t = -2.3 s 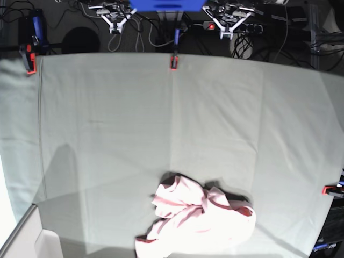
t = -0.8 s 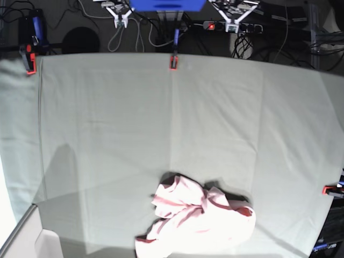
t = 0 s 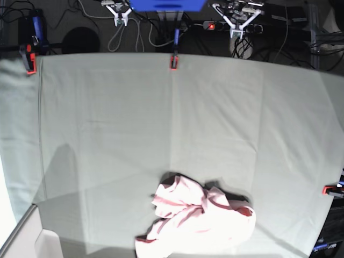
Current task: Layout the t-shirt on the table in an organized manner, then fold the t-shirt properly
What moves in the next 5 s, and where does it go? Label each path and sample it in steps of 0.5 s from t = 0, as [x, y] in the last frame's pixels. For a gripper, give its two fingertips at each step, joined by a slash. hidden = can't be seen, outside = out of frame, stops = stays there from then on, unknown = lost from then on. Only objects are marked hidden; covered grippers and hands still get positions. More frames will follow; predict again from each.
robot's left gripper: [232, 12]/[232, 12] [232, 10]/[232, 10] [232, 9]/[232, 9] [233, 9]/[233, 9] [236, 10]/[236, 10] [236, 6]/[236, 6] [240, 5]/[240, 5] [262, 18]/[262, 18] [298, 57]/[298, 57] [302, 90]/[298, 91] [302, 187]/[291, 193]
robot's right gripper: outside [131, 4]/[130, 4] [128, 2]/[127, 2] [128, 1]/[127, 1] outside outside outside outside [95, 30]/[94, 30] [84, 84]/[83, 84] [93, 107]/[75, 105]

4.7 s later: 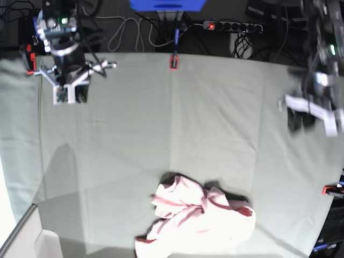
pink t-shirt: [197, 221] [197, 221] [197, 221] [197, 221] [204, 215] [230, 182] [253, 148] stops
robot's left gripper: [304, 129]/[292, 132] [279, 197]/[262, 207] [227, 190]/[206, 197] [222, 198]/[205, 204] [218, 209]/[217, 210] [306, 158]/[305, 158] [306, 96]/[305, 96] [322, 85]/[312, 102] outside/[339, 103] outside outside
robot's right gripper: [84, 98]/[81, 98] [95, 103]/[77, 101] [95, 96]/[77, 94] [93, 89]/[75, 87] [90, 89]/[73, 88] [87, 104]/[69, 103] [135, 110]/[110, 114] [181, 113]/[155, 121] [225, 136]/[204, 148] [228, 135]/[208, 143] [251, 96]/[234, 108]

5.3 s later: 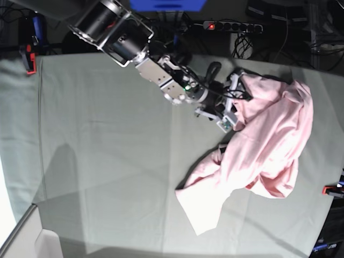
pink t-shirt: [253, 148] [253, 148] [245, 154] [207, 155] [177, 149] [163, 143] stops
robot's left gripper: outside outside outside [337, 108]/[326, 127] [302, 123]/[286, 140] [266, 132]/[242, 144] [260, 140]/[253, 143] [286, 155]/[286, 155] [342, 161]/[342, 161] [309, 123]/[300, 134] [288, 124]/[265, 135]
robot's right gripper: [249, 98]/[235, 109] [231, 112]/[230, 112] [192, 145]/[191, 145] [80, 161]/[79, 161] [11, 152]/[10, 152] [13, 148]/[12, 147] [13, 139]/[12, 138] [11, 138]/[10, 137] [0, 146]/outside [9, 141]/[8, 141] [11, 139]/[10, 139]

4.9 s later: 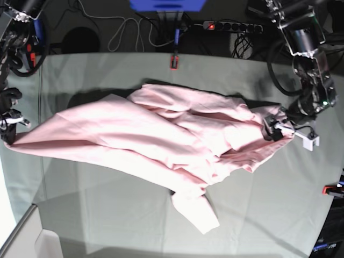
pink t-shirt: [162, 141] [161, 142] [170, 154] [191, 172] [204, 172] [216, 166] [228, 159] [228, 159] [223, 158] [200, 152] [184, 134]
robot's left gripper: [288, 123]/[265, 135] [265, 132]/[257, 134] [305, 173]/[304, 173] [328, 167]/[328, 167] outside outside [338, 131]/[337, 131] [336, 126]/[336, 127] [337, 127]/[336, 127] [331, 128]/[330, 128] [299, 128]/[299, 128]
robot's right gripper: [11, 139]/[10, 139] [11, 140]/[10, 140] [4, 180]/[3, 180] [12, 228]/[11, 228] outside [122, 235]/[103, 237] [145, 158]/[127, 160] [143, 152]/[127, 151] [143, 137]/[141, 137] [81, 129]/[80, 129] [78, 67]/[76, 67]

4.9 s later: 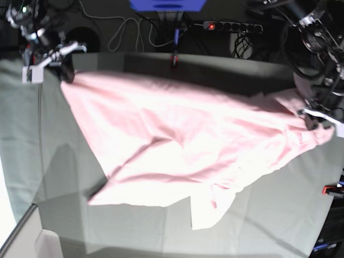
pink t-shirt: [185, 140] [180, 129] [173, 125] [167, 120] [167, 118] [167, 118] [167, 118] [167, 117] [166, 123] [150, 144] [131, 158]
robot's left gripper: [307, 127]/[306, 127] [294, 120]/[293, 120] [285, 117]/[284, 117] [277, 96]/[275, 96] [297, 107]/[280, 112] [293, 141]/[281, 155] [273, 143]/[257, 152] [267, 147]/[266, 147] [271, 206]/[270, 207] outside outside
robot's right gripper: [72, 76]/[70, 76] [66, 52]/[64, 52] [17, 61]/[16, 60] [20, 48]/[19, 47] [24, 51]/[23, 50] [34, 53]/[26, 49] [34, 56]/[25, 53] [31, 64]/[22, 60] [28, 72]/[19, 68] [29, 70]/[20, 66] [18, 64]/[9, 59]

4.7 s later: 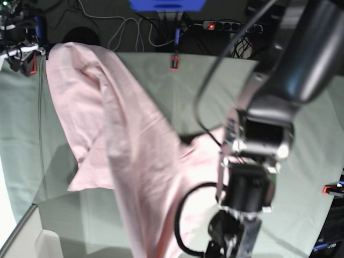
pink t-shirt: [137, 156] [128, 160] [128, 160] [128, 160] [128, 159] [171, 175] [185, 181] [190, 183] [191, 182] [193, 189] [209, 186]
robot's left gripper: outside outside [149, 175]/[131, 174] [165, 129]/[148, 130] [149, 136]/[148, 136] [239, 207]/[238, 207] [270, 208]/[254, 219] [241, 132]/[227, 140] [208, 124]/[195, 130] [278, 145]/[278, 145] outside
robot's right gripper: [26, 69]/[17, 65] [18, 63]/[9, 59] [13, 68]/[4, 64] [16, 78]/[8, 74] [18, 77]/[9, 72] [27, 93]/[18, 89] [37, 100]/[27, 96] [33, 107]/[23, 104] [33, 106]/[23, 103] [32, 115]/[22, 112] [79, 136]/[68, 136]

